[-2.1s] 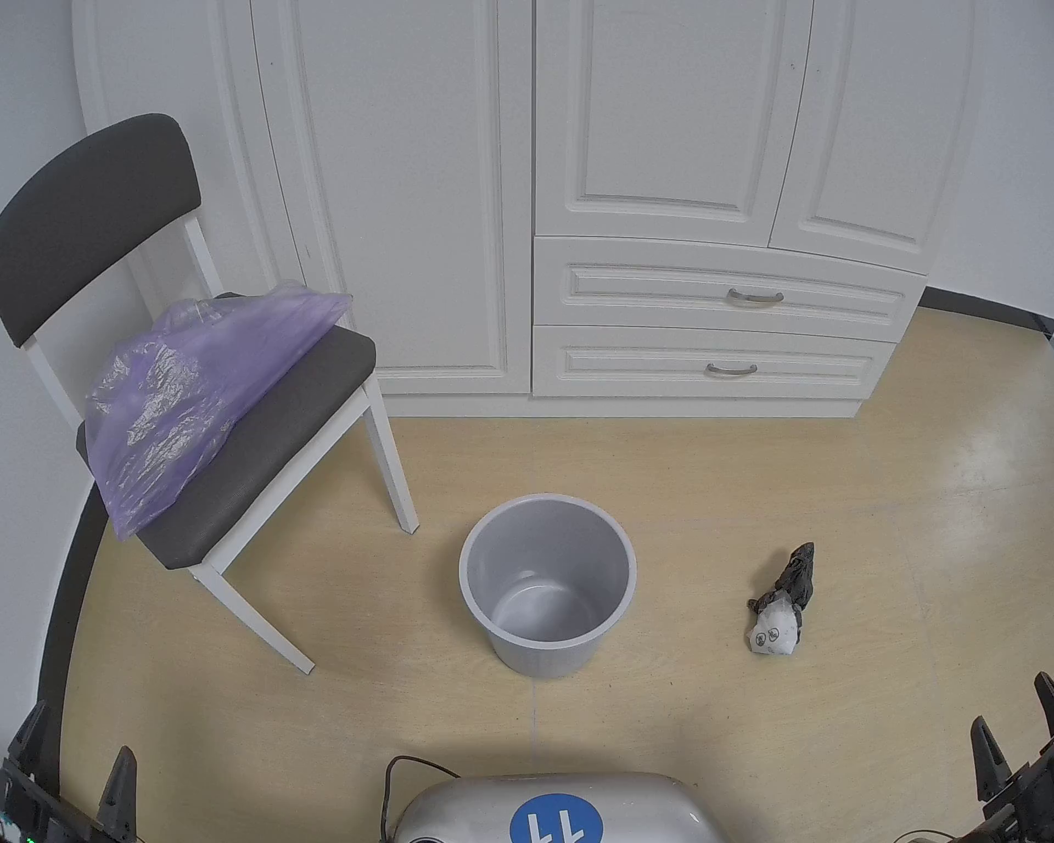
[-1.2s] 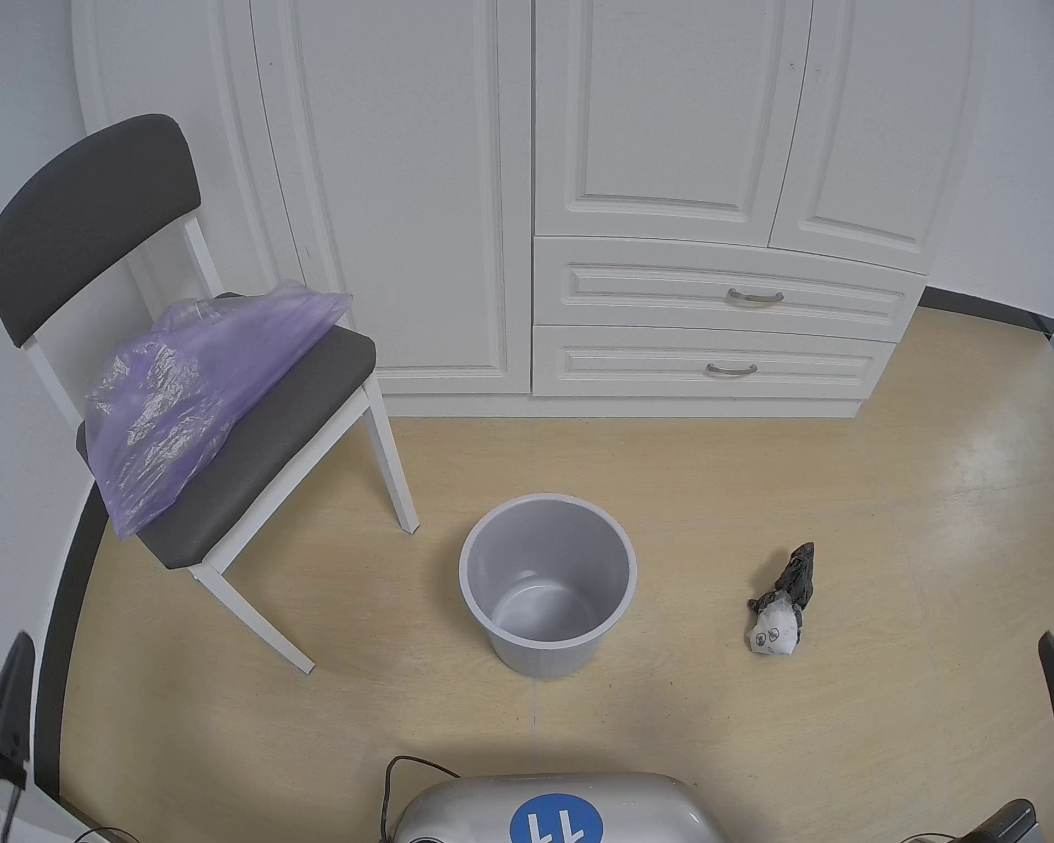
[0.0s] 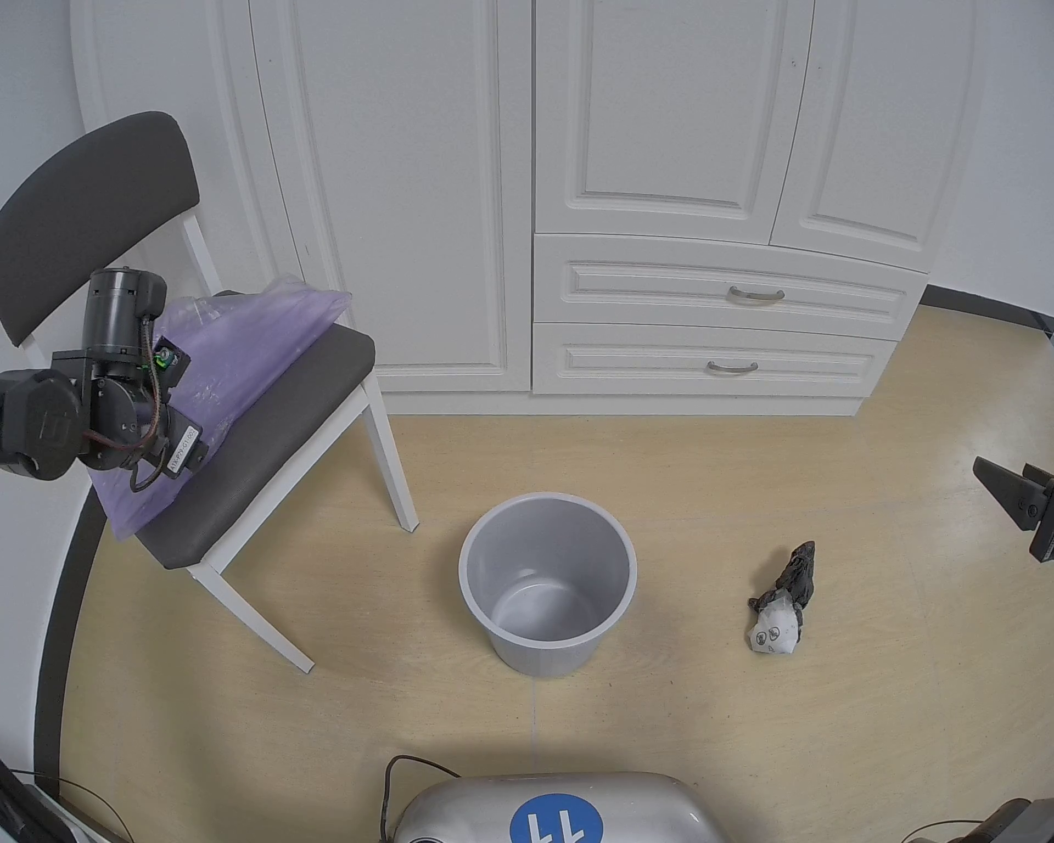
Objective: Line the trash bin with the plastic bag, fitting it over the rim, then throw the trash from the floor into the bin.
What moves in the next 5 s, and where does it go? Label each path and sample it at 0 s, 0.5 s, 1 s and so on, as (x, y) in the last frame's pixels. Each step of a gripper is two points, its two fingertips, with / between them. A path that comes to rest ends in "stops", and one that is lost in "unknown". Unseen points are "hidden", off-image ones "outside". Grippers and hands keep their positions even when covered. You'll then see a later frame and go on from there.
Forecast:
purple plastic bag: (196, 392) (196, 392) (196, 392) (196, 392) (196, 392) (196, 392) (196, 392) (196, 392) (196, 391) (203, 385) (238, 387)
robot's left gripper: (127, 394)/(195, 445) (134, 401)/(197, 451) (120, 409)/(181, 458) (108, 406)/(169, 454) (115, 412)/(176, 459) (118, 395)/(178, 439) (125, 401)/(184, 446) (123, 403)/(181, 449) (119, 393)/(174, 434) (150, 400)/(154, 402) (203, 380)/(207, 380)

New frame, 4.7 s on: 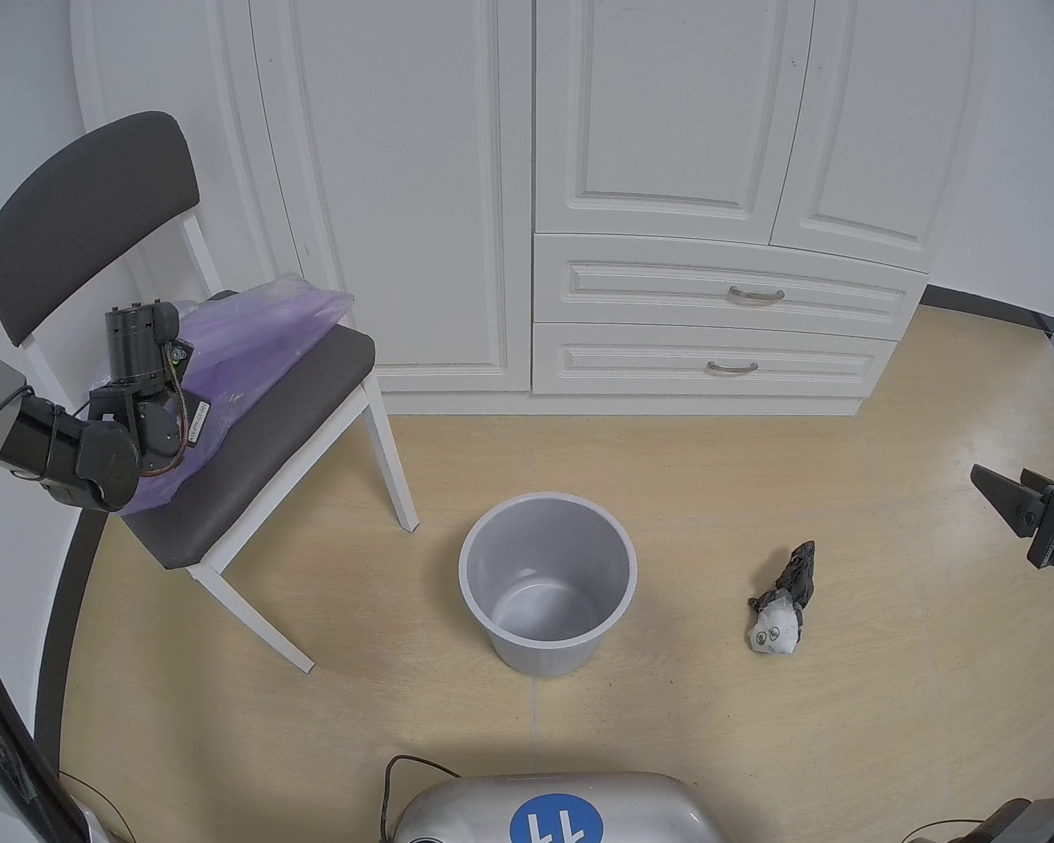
purple plastic bag: (211, 382) (257, 390) (336, 403) (416, 416) (444, 421) (430, 413) (412, 402) (405, 366) (341, 329) (335, 324) (328, 319)
robot's left gripper: (160, 387)/(164, 389) (263, 372)/(267, 371) (345, 324)/(351, 322) (383, 295)/(388, 292) (401, 288)/(406, 285) (379, 227)/(384, 223) (323, 96)/(327, 90) (250, 34)/(253, 26) outside outside outside
robot's right gripper: (975, 473)/(1022, 477) (971, 474)/(1020, 474) (909, 485)/(969, 465) (698, 486)/(782, 468) (647, 471)/(729, 477) (623, 461)/(688, 486) (597, 531)/(669, 533) (565, 462)/(631, 481) (540, 540)/(600, 543) (531, 532)/(589, 541) (526, 522)/(584, 533)

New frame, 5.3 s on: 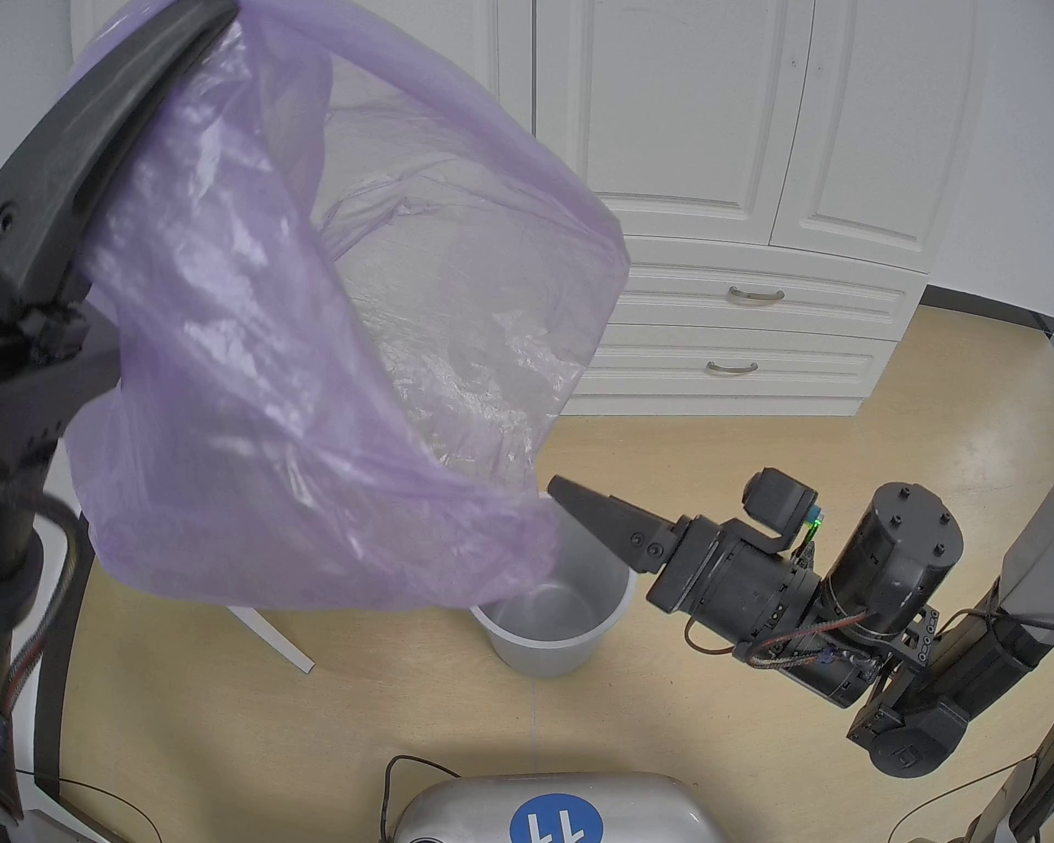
purple plastic bag: (324, 316) (323, 384) (293, 409) (277, 397) (276, 384) (274, 371) (265, 366) (259, 363) (270, 367) (329, 380) (498, 450)
robot's left gripper: (214, 9)/outside (125, 16)/(117, 7) outside outside outside outside outside outside outside outside (393, 382)/(398, 382)
robot's right gripper: (556, 488)/(609, 505) (553, 503)/(606, 517) (495, 613)/(561, 604) (487, 612)/(555, 603) (443, 608)/(517, 607) (443, 618)/(517, 618) (446, 588)/(520, 592) (422, 594)/(502, 599) (421, 600)/(498, 603) (545, 520)/(549, 520) (705, 481)/(709, 481)

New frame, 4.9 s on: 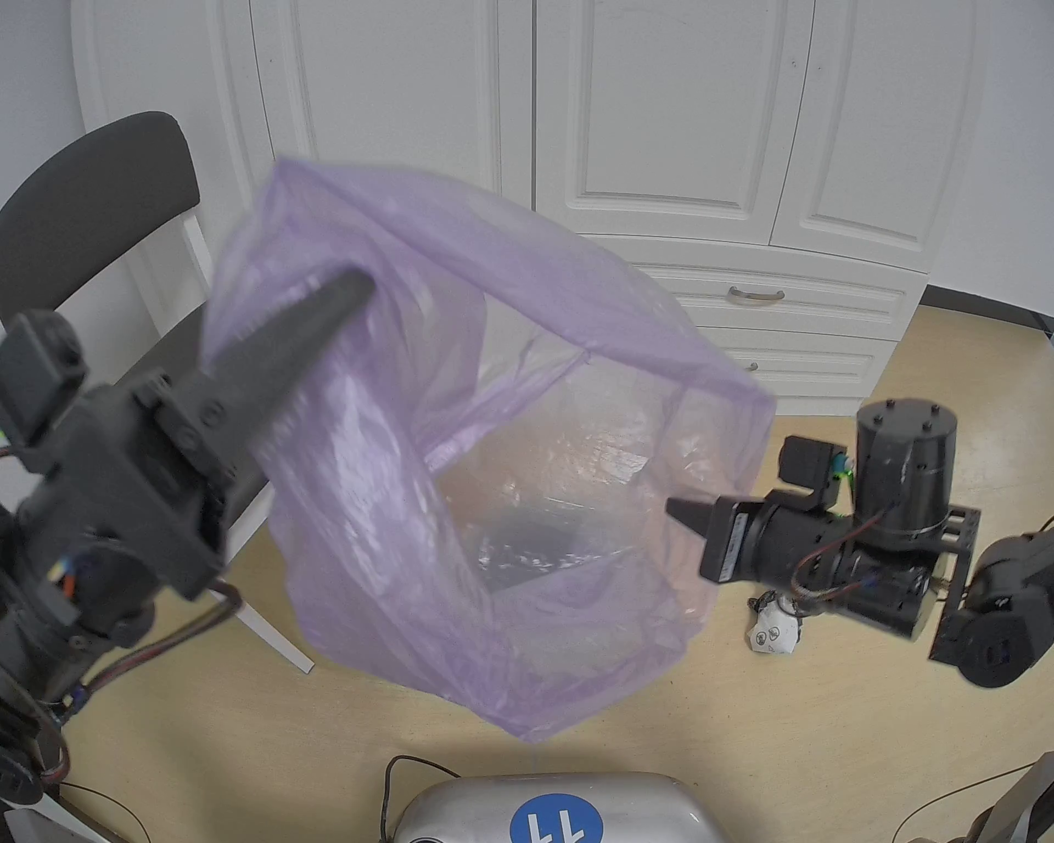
purple plastic bag: (474, 438) (593, 497) (572, 511) (563, 523) (563, 536) (568, 561) (574, 582) (570, 566) (559, 538) (556, 539) (551, 544)
robot's left gripper: (361, 294)/(364, 292) (394, 478)/(399, 480) (389, 457)/(394, 458) (380, 461)/(385, 462) (366, 459)/(370, 460) (368, 477)/(372, 478) (370, 478)/(375, 479) (377, 465)/(382, 465) (400, 466)/(405, 466) (431, 495)/(436, 496) (424, 525)/(428, 526)
robot's right gripper: (672, 507)/(676, 507) (761, 447)/(765, 448) (744, 522)/(749, 521) (765, 556)/(769, 554) (783, 573)/(787, 571) (794, 606)/(797, 603) (763, 654)/(766, 651) (774, 631)/(778, 628) (714, 567)/(718, 565) (674, 594)/(678, 592) (652, 590)/(655, 589)

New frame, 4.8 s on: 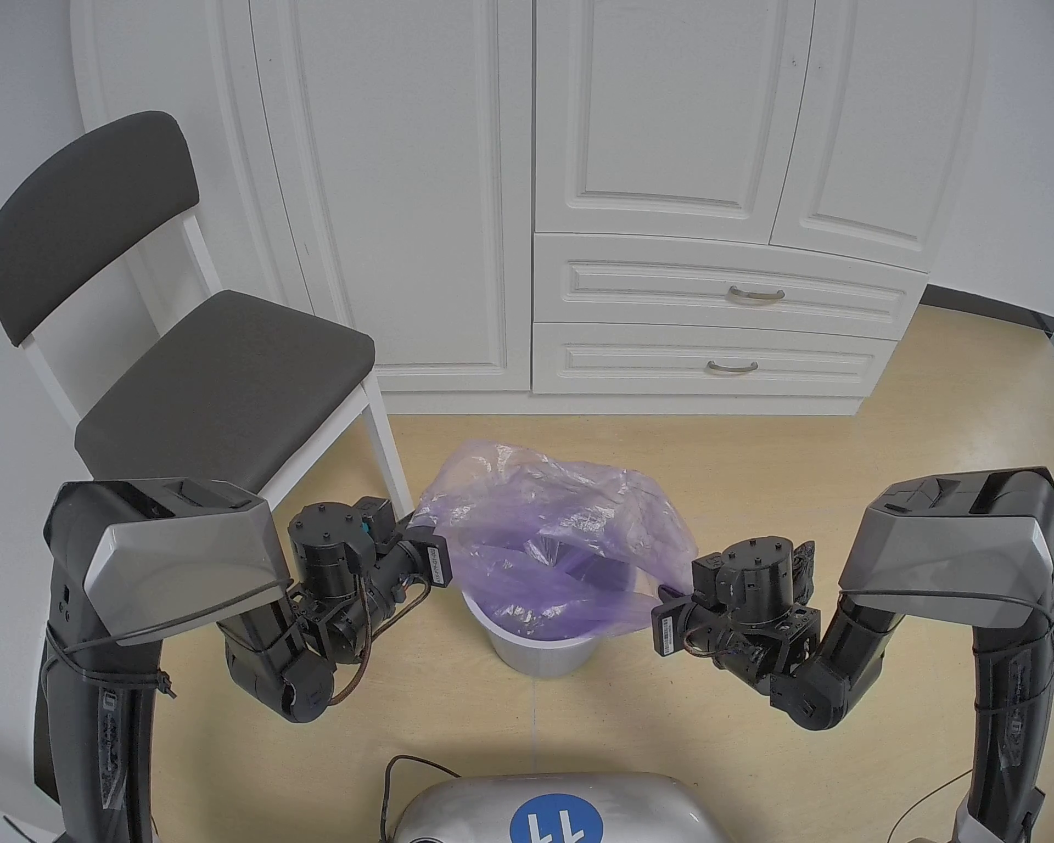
purple plastic bag: (553, 543) (546, 545) (539, 547) (538, 552) (546, 564) (552, 582) (554, 600) (550, 611) (540, 610) (542, 610) (557, 613)
robot's left gripper: (431, 510)/(435, 511) (408, 521)/(412, 521) (383, 530)/(386, 530) (361, 542)/(365, 542) (359, 543)/(363, 542) (371, 549)/(375, 549) (384, 571)/(388, 570) (393, 604)/(397, 604) (397, 589)/(400, 589) stops
robot's right gripper: (663, 591)/(667, 589) (645, 598)/(648, 598) (670, 560)/(674, 561) (686, 549)/(689, 551) (725, 588)/(728, 588) (728, 620)/(732, 620) (725, 634)/(729, 633) (728, 658)/(731, 657) (705, 645)/(708, 644) (678, 678)/(738, 645) (696, 671)/(729, 628)

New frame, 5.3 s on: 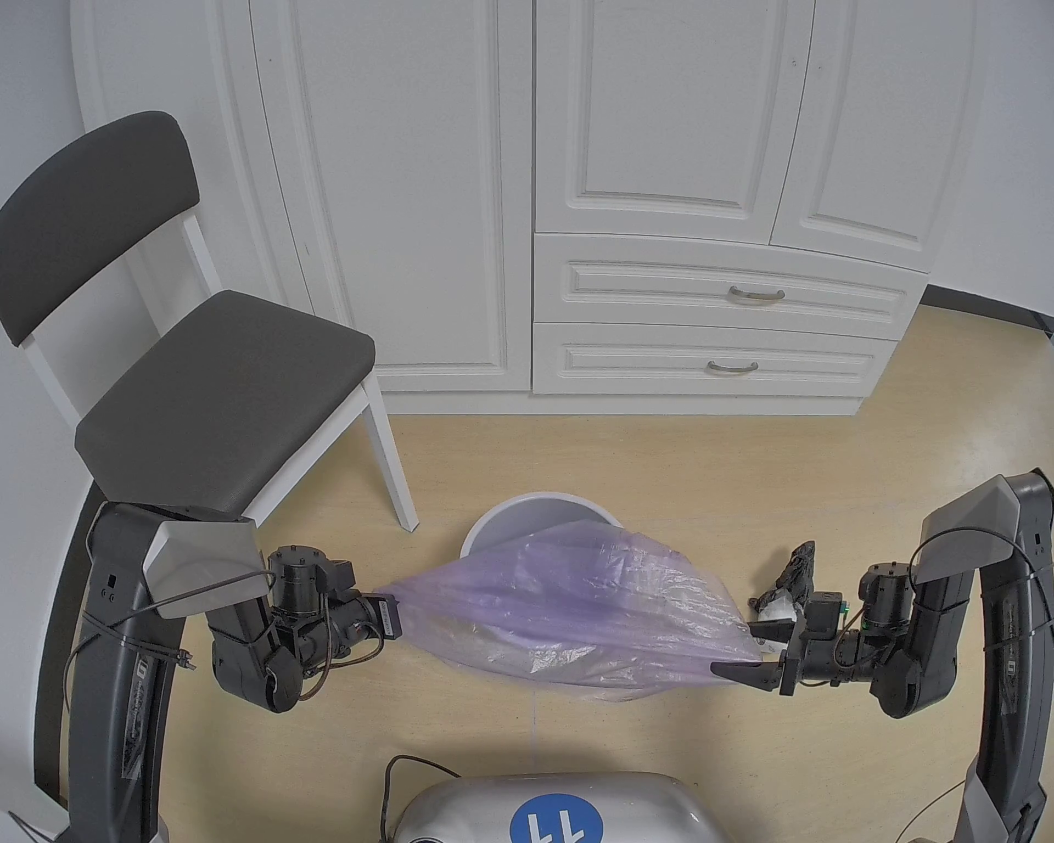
purple plastic bag: (570, 613) (563, 621) (562, 622) (560, 622) (560, 622) (557, 623) (548, 623) (540, 619) (539, 616) (532, 610) (525, 603)
robot's left gripper: (397, 592)/(400, 592) (393, 591)/(396, 591) (395, 583)/(399, 583) (396, 580)/(399, 580) (395, 582)/(399, 582) (394, 581)/(398, 581) (394, 571)/(397, 572) (395, 570)/(399, 570) (398, 561)/(401, 561) (405, 539)/(408, 538) (413, 524)/(416, 524)
robot's right gripper: (715, 669)/(735, 633) (732, 672)/(748, 642) (694, 605)/(746, 578) (673, 545)/(715, 534) (603, 514)/(607, 513) (562, 575)/(566, 573) (553, 601)/(556, 600) (557, 585)/(560, 584) (583, 579)/(587, 577) (526, 612)/(528, 608) (490, 641)/(549, 578)

